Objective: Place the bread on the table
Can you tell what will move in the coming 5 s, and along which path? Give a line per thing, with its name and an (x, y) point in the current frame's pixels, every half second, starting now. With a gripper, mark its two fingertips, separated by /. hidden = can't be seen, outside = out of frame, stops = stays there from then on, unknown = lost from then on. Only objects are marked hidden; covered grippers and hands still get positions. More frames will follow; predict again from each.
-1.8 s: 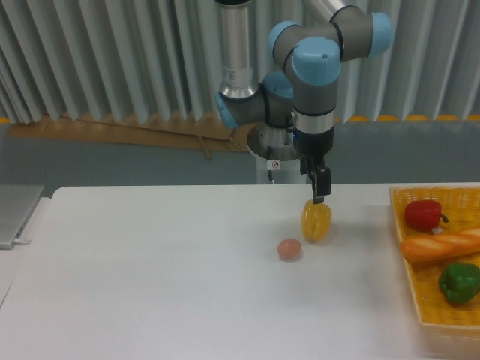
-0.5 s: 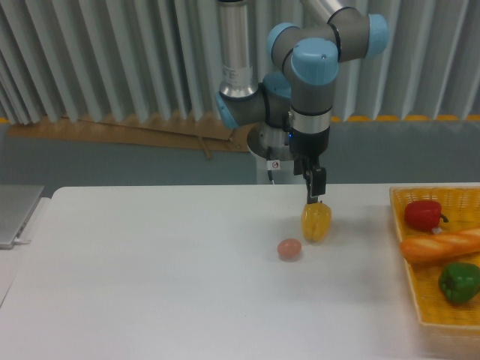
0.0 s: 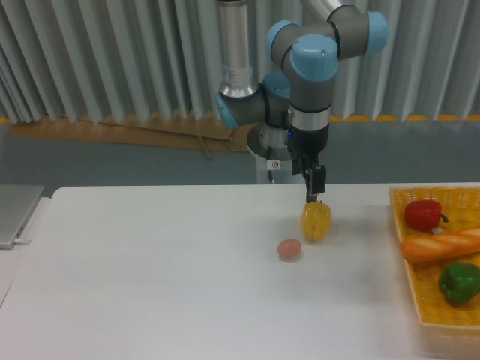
gripper: (311, 201)/(297, 175) (310, 201)/(297, 174) (308, 200)/(295, 173) (307, 193)/(293, 166) (355, 190)/(333, 165) (414, 218)/(389, 193) (445, 249)/(420, 223) (409, 265)/(391, 235) (432, 248)/(410, 221) (438, 250)/(416, 224) (436, 257)/(413, 229)

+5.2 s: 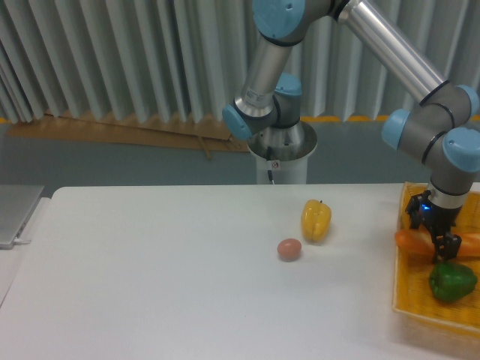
baguette bread: (444, 244) (444, 244) (443, 242) (428, 228) (400, 211) (365, 207) (340, 215) (315, 222) (306, 231) (316, 243) (327, 254)
gripper: (436, 260)/(413, 232) (432, 256)/(417, 237) (431, 252)/(418, 235) (420, 235)/(406, 219) (388, 218)/(373, 202) (344, 212)/(329, 196) (318, 212)/(302, 196) (295, 225)/(278, 209) (295, 248)/(281, 231) (312, 251)/(300, 233) (319, 262)/(301, 239)

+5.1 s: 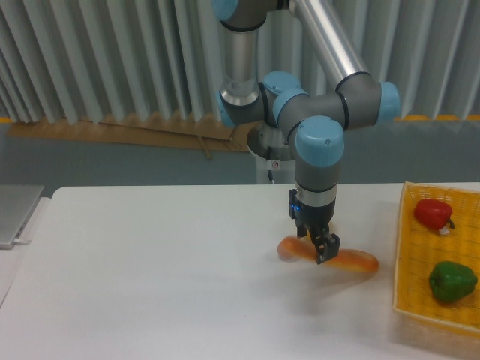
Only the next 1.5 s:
baguette bread: (329, 255) (316, 284) stops
gripper: (322, 263)/(300, 235) (326, 260)/(303, 232) (327, 249)/(305, 221) (309, 211)/(293, 182)

